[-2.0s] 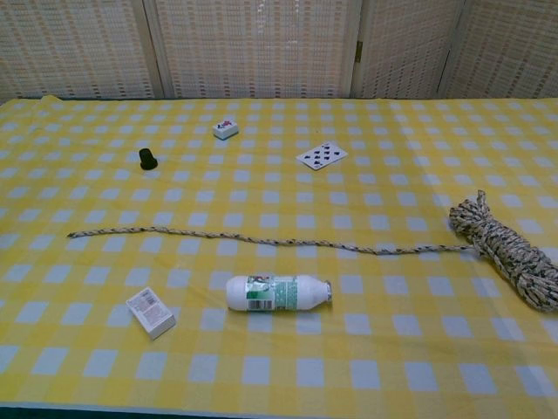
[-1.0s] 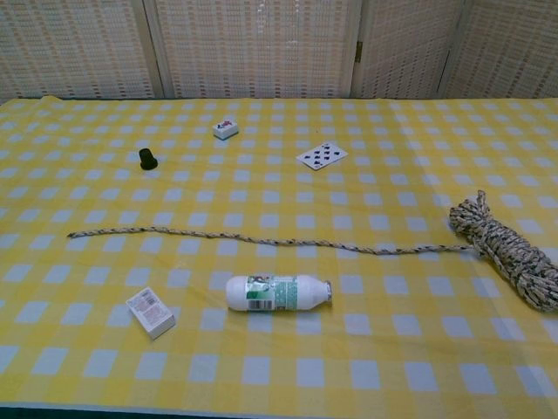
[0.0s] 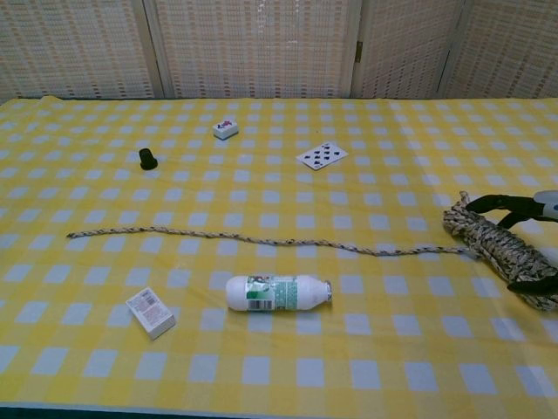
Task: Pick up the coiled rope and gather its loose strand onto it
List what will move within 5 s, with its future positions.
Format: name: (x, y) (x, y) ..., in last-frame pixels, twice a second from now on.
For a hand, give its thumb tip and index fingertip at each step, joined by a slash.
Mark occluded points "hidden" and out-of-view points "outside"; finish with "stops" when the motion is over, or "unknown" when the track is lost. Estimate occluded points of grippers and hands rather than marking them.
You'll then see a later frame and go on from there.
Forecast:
coiled speckled rope: (491, 248) (469, 245) (470, 241) (459, 225) (464, 230) (464, 230) (468, 219) (467, 184) (468, 175) (467, 177) (466, 180)
left robot hand: outside outside outside outside outside outside outside (54, 188)/(76, 152) (84, 206)/(101, 179) (106, 231)/(118, 210) (112, 234)/(120, 220)
right robot hand: (508, 286)/(466, 207) (487, 285)/(432, 195) (511, 276)/(468, 194) (505, 235)/(471, 161) (495, 250)/(463, 203) (488, 244)/(461, 204) (484, 229)/(470, 204) (484, 191)/(469, 166) (487, 181)/(471, 156) (484, 184)/(470, 158) (483, 187)/(468, 161)

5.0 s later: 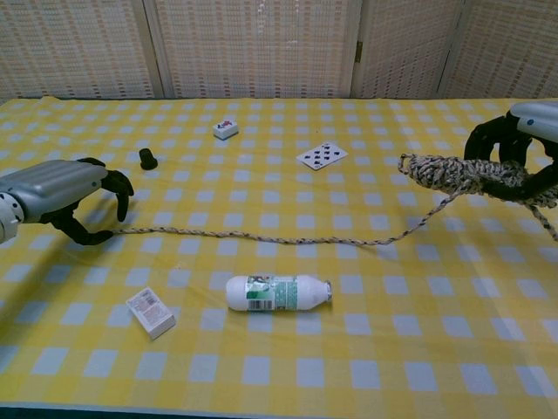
coiled speckled rope: (466, 180) (466, 181) (467, 181) (469, 171) (422, 171) (350, 197) (316, 180) (336, 117) (394, 51) (422, 28) (400, 46)
left robot hand: (112, 234)/(120, 220) (112, 237)/(119, 227) (114, 235)/(117, 230) (115, 226)/(117, 220) (136, 134)/(138, 127) (214, 84)/(216, 77) (240, 56)/(242, 48) (198, 61)/(199, 52) (126, 107)/(127, 98) (103, 145)/(104, 136) (124, 140)/(127, 133)
right robot hand: (483, 187)/(468, 161) (483, 189)/(468, 163) (484, 189)/(470, 163) (490, 178)/(476, 152) (440, 180)/(425, 145) (368, 209)/(350, 173) (322, 192)/(319, 161) (338, 127)/(347, 100) (393, 49)/(409, 28) (423, 10)/(440, 0) (402, 28)/(413, 14)

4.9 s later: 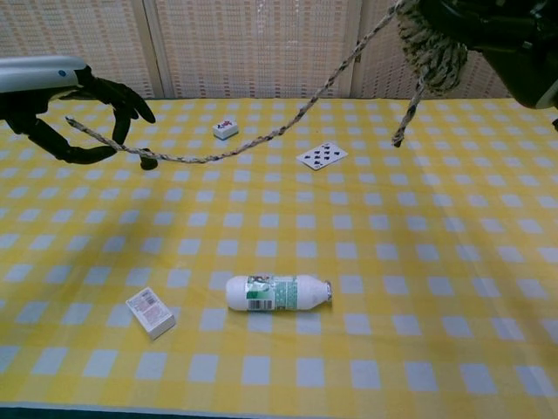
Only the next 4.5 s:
coiled speckled rope: (420, 28) (317, 118) (274, 175) (296, 133) (355, 75) (401, 49) (411, 51) (422, 62) (435, 70) (442, 70)
left robot hand: (115, 149)/(118, 142) (161, 104)/(167, 96) (251, 68)/(255, 62) (286, 93)/(290, 86) (257, 114)/(260, 108) (197, 126)/(201, 121) (190, 135)/(198, 128) (127, 138)/(148, 101) (78, 138)/(108, 79) outside
right robot hand: (420, 2)/(433, 0) (330, 135)/(331, 70) (281, 188)/(282, 141) (302, 143)/(310, 106) (353, 67)/(374, 49) (400, 29)/(424, 9) (409, 34)/(436, 10) (417, 54)/(442, 21) (427, 65)/(449, 28) (434, 64)/(455, 28)

